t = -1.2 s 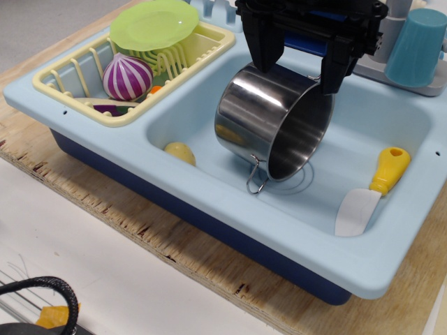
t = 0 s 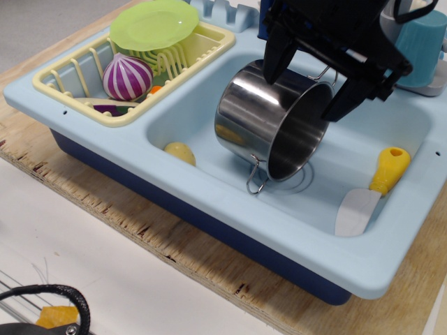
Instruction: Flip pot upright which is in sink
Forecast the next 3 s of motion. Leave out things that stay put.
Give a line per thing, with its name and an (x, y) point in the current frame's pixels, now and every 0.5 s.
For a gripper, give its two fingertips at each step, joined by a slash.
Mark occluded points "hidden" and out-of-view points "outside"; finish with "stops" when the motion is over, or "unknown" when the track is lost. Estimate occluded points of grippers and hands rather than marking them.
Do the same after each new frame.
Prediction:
stainless steel pot: (275, 121) (272, 112) (270, 102) (262, 108) (251, 124) (268, 123) (302, 112)
black robot gripper: (270, 82)/(328, 119) (264, 71)/(313, 100) (259, 59)/(297, 80) (262, 64)/(292, 80) (270, 81)/(294, 93) (276, 82)/(296, 86) (279, 73)/(296, 66)

